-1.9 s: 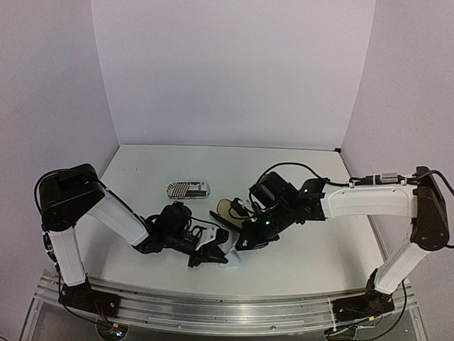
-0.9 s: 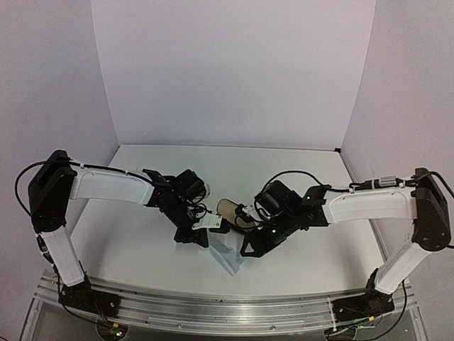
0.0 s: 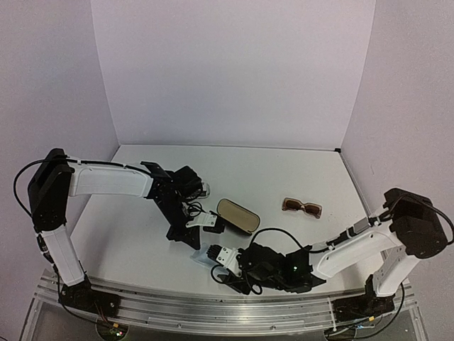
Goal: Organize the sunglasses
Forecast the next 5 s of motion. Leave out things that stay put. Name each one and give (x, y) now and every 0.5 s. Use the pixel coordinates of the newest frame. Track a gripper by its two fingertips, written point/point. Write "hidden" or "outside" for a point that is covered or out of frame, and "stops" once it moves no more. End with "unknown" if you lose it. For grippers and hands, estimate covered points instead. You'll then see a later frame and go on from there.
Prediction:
light blue cleaning cloth: (215, 260) (215, 260) (215, 260) (215, 260) (219, 250) (225, 234) (227, 219) (232, 213) (233, 220) (229, 220) (228, 222)
robot's left gripper: (198, 246)/(197, 247) (189, 255)/(180, 271) (201, 251)/(191, 267) (203, 253)/(201, 258) (204, 247)/(203, 248) (209, 227)/(209, 228) (214, 204)/(214, 205) (223, 195)/(223, 196) (217, 212)/(217, 213) (216, 213)/(216, 214) (218, 211)/(213, 222)
robot's right gripper: (219, 276)/(227, 260) (221, 279)/(226, 268) (227, 274)/(227, 274) (231, 270)/(231, 270) (233, 253)/(233, 253) (237, 238)/(237, 238) (242, 215)/(242, 215) (250, 206)/(250, 206) (244, 218)/(244, 218) (243, 230)/(243, 230) (246, 225)/(246, 225)

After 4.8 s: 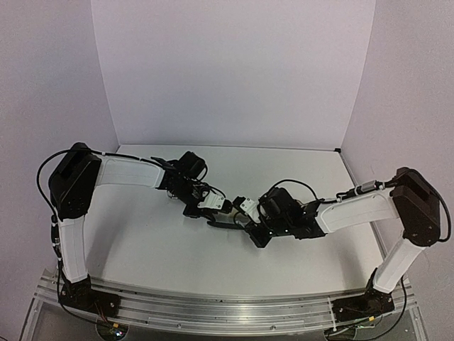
black glasses case with tan lining: (229, 217) (226, 218) (227, 219) (231, 218) (237, 217) stops
brown sunglasses: (302, 207) hidden (302, 207) (302, 207) (302, 207) (302, 207) (302, 207) (302, 207) (302, 206) (291, 182) (245, 191)
robot's left gripper: (216, 214)/(214, 219) (218, 214)/(211, 228) (219, 219)/(216, 233) (221, 232)/(220, 238) (220, 235)/(219, 238) (218, 236)/(216, 240) (215, 235)/(212, 241) (214, 232)/(211, 238) (211, 227)/(208, 233) (209, 223)/(207, 230) (211, 222)/(208, 229)
robot's right gripper: (246, 230)/(246, 230) (243, 216)/(243, 216) (246, 214)/(248, 212) (244, 226)/(246, 224) (247, 228)/(251, 223) (266, 197)/(280, 188) (299, 201)/(310, 189) (301, 214)/(306, 202) (301, 209)/(303, 205) (292, 191)/(294, 190) (241, 192)/(243, 192)

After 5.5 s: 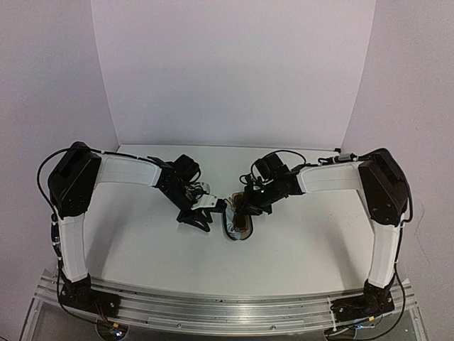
light blue cleaning cloth: (233, 221) (233, 221) (228, 222) (223, 224) (219, 226) (217, 228) (212, 231) (208, 232) (207, 233) (207, 237) (207, 241)
black glasses case with tan lining: (238, 219) (238, 219) (233, 221) (228, 222) (223, 225) (221, 228) (215, 231) (211, 232) (209, 233) (210, 236) (211, 239)
brown sunglasses: (240, 212) (236, 217) (231, 219) (226, 222) (222, 224) (221, 227) (216, 230) (212, 231) (211, 232) (211, 236) (211, 240)
robot's left gripper: (211, 222)/(208, 229) (211, 222)/(208, 230) (209, 202)/(210, 214) (204, 205)/(211, 205) (204, 212)/(207, 211) (203, 213)/(206, 213) (203, 215)/(204, 214) (201, 214)/(203, 214) (200, 215)/(201, 215) stops
robot's right gripper: (237, 211)/(239, 212) (233, 216)/(235, 218) (224, 219)/(231, 220) (217, 220)/(227, 219) (212, 221)/(222, 218) (212, 207)/(226, 204) (216, 212)/(227, 210) (212, 218)/(216, 216) (206, 218)/(210, 216) (205, 226)/(214, 220) (215, 226)/(217, 225)

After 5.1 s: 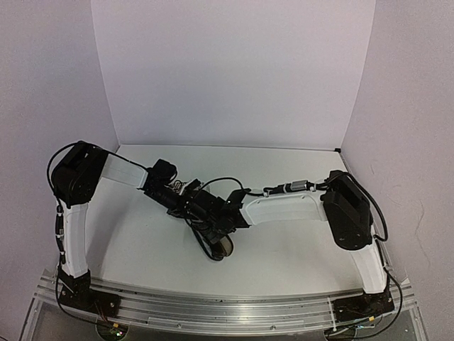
black glasses case with tan lining: (211, 239) (216, 243) (215, 243) (214, 243) (216, 242) (218, 237) (220, 231) (219, 237) (217, 244) (217, 247) (217, 249)
robot's left gripper: (199, 219)/(202, 218) (194, 218)/(196, 221) (189, 211)/(180, 234) (199, 211)/(189, 241) (206, 215)/(196, 244) (206, 221)/(195, 247) (207, 218)/(196, 244) (201, 218)/(190, 247) (204, 233)/(194, 256) (206, 235)/(197, 255) (207, 234)/(199, 253)
robot's right gripper: (216, 228)/(218, 227) (216, 227)/(217, 226) (216, 225)/(216, 224) (213, 227)/(213, 225) (214, 227)/(215, 226) (218, 229)/(218, 228) (217, 228)/(218, 227) (212, 233)/(212, 232) (211, 239)/(211, 238) (206, 240)/(208, 234) (204, 242)/(208, 227)

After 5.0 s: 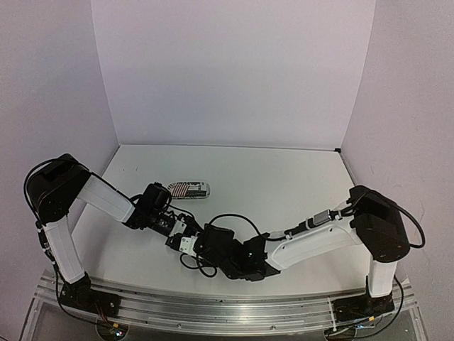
black glasses case with tan lining: (217, 249) (220, 255) (219, 256) (218, 256) (223, 255) (242, 207) (245, 191) (241, 191) stops
robot's left gripper: (207, 234)/(199, 253) (206, 237)/(199, 253) (205, 236)/(197, 255) (190, 211)/(184, 236) (174, 206)/(176, 232) (169, 199)/(173, 224) (168, 201)/(172, 226) (168, 203)/(171, 228) (167, 204)/(171, 228) (166, 204)/(170, 230) (119, 178)/(143, 181)
robot's right gripper: (204, 242)/(208, 227) (194, 244)/(202, 219) (210, 241)/(227, 218) (204, 258)/(226, 242) (213, 259)/(226, 249) (241, 217)/(245, 206) (242, 201)/(240, 189) (240, 200)/(238, 188) (239, 200)/(237, 184) (236, 201)/(233, 178) (270, 127)/(293, 121)

